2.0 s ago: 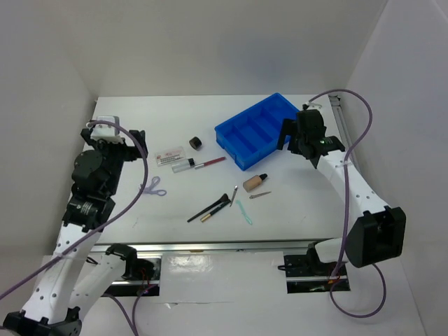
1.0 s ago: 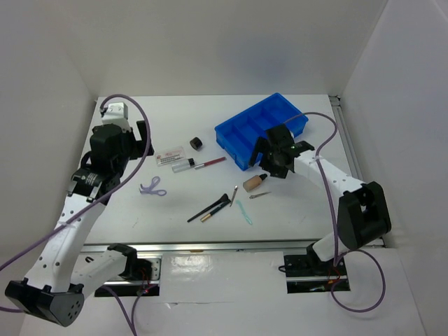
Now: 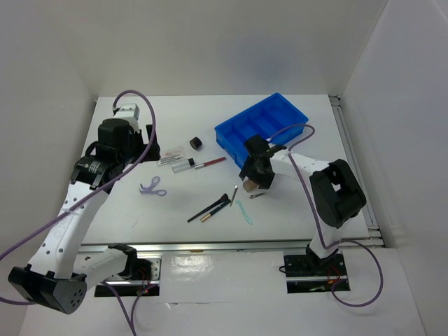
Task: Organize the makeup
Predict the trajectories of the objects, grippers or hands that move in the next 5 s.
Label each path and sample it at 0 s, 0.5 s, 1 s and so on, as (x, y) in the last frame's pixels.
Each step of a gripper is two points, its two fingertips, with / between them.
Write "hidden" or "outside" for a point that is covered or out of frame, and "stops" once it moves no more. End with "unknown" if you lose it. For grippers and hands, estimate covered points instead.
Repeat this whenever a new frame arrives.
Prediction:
beige foundation bottle: (255, 182) (254, 183) (267, 160) (284, 127) (286, 123) (288, 119) stops
robot's left gripper: (133, 148)/(158, 147) (134, 148)/(160, 146) (137, 148)/(162, 147) (154, 149)/(177, 149) (157, 153)/(180, 153) (159, 157)/(182, 156) (146, 155)/(165, 152) (137, 154)/(158, 150) (137, 157)/(158, 152) stops
robot's right gripper: (244, 180)/(259, 187) (249, 182)/(257, 186) (260, 169)/(267, 173) (285, 111)/(292, 115) (289, 111)/(297, 114) (282, 104)/(297, 110) (204, 113)/(222, 112) (185, 143)/(202, 135) (192, 148)/(205, 142) (190, 140)/(196, 137) (192, 116)/(199, 113)

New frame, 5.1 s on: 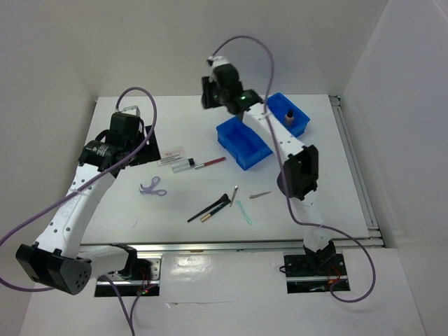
robot's left gripper: (136, 158)/(158, 154) (135, 158)/(160, 152) (137, 158)/(161, 153) (137, 158)/(162, 153) (130, 157)/(155, 149) (114, 155)/(139, 144) (121, 157)/(144, 147) (121, 160)/(144, 150) (119, 163)/(143, 154) stops
robot's right gripper: (204, 100)/(212, 98) (282, 89)/(289, 91) (279, 101)/(285, 103) (275, 97)/(286, 100) (182, 131)/(201, 124) (179, 157)/(198, 150) (181, 165)/(200, 172) (168, 156)/(183, 169) (169, 160)/(184, 172) (175, 161)/(184, 168) (174, 167)/(181, 171)

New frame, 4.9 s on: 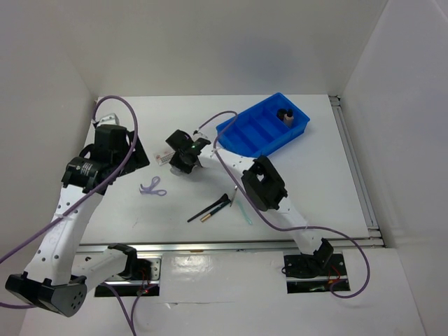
clear bottle with black cap: (181, 167) hidden hidden hidden hidden hidden hidden (276, 113) stops
robot's left gripper: (120, 166)/(144, 157) (116, 159)/(141, 150) (112, 153)/(137, 143) (116, 152)/(140, 143) (120, 152)/(144, 142) (120, 152)/(144, 142) (120, 151)/(145, 142) (121, 152)/(145, 142) (119, 163)/(143, 154) stops
robot's right gripper: (174, 166)/(181, 170) (178, 163)/(187, 164) (224, 101)/(233, 101) (284, 90)/(292, 92) (284, 101)/(292, 102) (278, 105)/(285, 106) (273, 105)/(287, 107) (273, 90)/(281, 91) (214, 131)/(231, 130) (198, 165)/(215, 169) (192, 162)/(208, 167)

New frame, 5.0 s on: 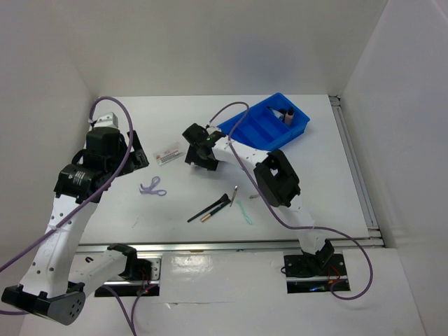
red lip gloss tube: (210, 163) (209, 160) hidden hidden hidden hidden hidden (241, 146) stops
robot's left gripper: (120, 163)/(145, 156) (121, 162)/(146, 155) (121, 162)/(146, 155) (119, 161)/(144, 155) (116, 160)/(142, 154) (119, 160)/(145, 154) (122, 159)/(147, 153) (123, 159)/(148, 153) (125, 158)/(150, 152) stops
robot's right gripper: (192, 163)/(208, 168) (197, 159)/(210, 162) (201, 164)/(204, 164) (197, 170)/(199, 170) (219, 123)/(221, 123) (234, 131)/(236, 130) (238, 141)/(244, 139) (241, 134)/(252, 131) (263, 184)/(275, 190) (257, 192)/(268, 201) (261, 187)/(266, 190)

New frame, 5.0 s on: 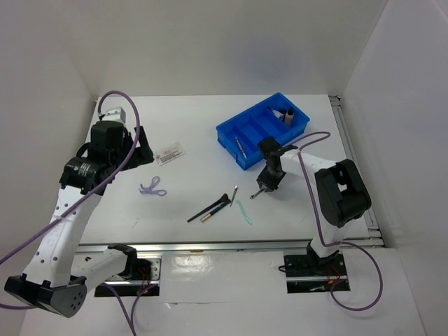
silver hair clip: (259, 192) (262, 194) (265, 172) (262, 138) (260, 133) (257, 133) hidden (257, 133) (257, 133) (257, 133) hidden
teal eyebrow razor: (244, 212) (244, 212) (244, 212) (244, 212) (244, 212) (244, 212) (244, 212) (244, 212) (244, 211) (246, 209) (248, 156)
robot's left gripper: (126, 158)/(151, 152) (127, 158)/(152, 151) (140, 160)/(163, 152) (144, 151)/(166, 144) (144, 152)/(167, 145) (144, 152)/(167, 145) (139, 150)/(162, 144) stops
robot's right gripper: (262, 187)/(266, 190) (266, 188)/(267, 189) (268, 163)/(269, 163) (264, 127)/(265, 127) (258, 125)/(263, 125) (251, 120)/(261, 120) (239, 183)/(250, 180) (236, 217)/(247, 214) (238, 210)/(246, 207) (243, 204)/(245, 203) (247, 152)/(249, 151)

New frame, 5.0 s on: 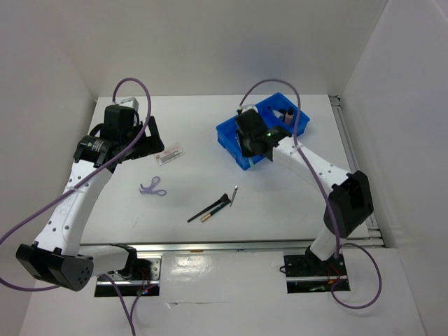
teal eyebrow razor: (249, 156) (264, 123) hidden hidden hidden hidden hidden hidden hidden hidden hidden
silver hair clip: (234, 196) (234, 196) (234, 196) (234, 196) (234, 196) (233, 196) (230, 181) (235, 153) (256, 121) (253, 124) (251, 135)
robot's left gripper: (139, 151)/(163, 145) (140, 151)/(163, 145) (140, 151)/(164, 145) (140, 151)/(164, 145) (140, 151)/(164, 145) (140, 152)/(163, 146) (140, 153)/(163, 147) (139, 153)/(163, 147) (137, 152)/(160, 146) (138, 154)/(161, 148) (124, 173)/(143, 161)
robot's right gripper: (247, 152)/(249, 151) (259, 122)/(261, 121) (253, 119)/(265, 117) (245, 179)/(257, 181) (233, 187)/(246, 192) (231, 188)/(238, 190) (233, 186)/(234, 186) (232, 138)/(233, 138) (263, 110)/(264, 110) (257, 115)/(264, 115) (235, 124)/(244, 123)

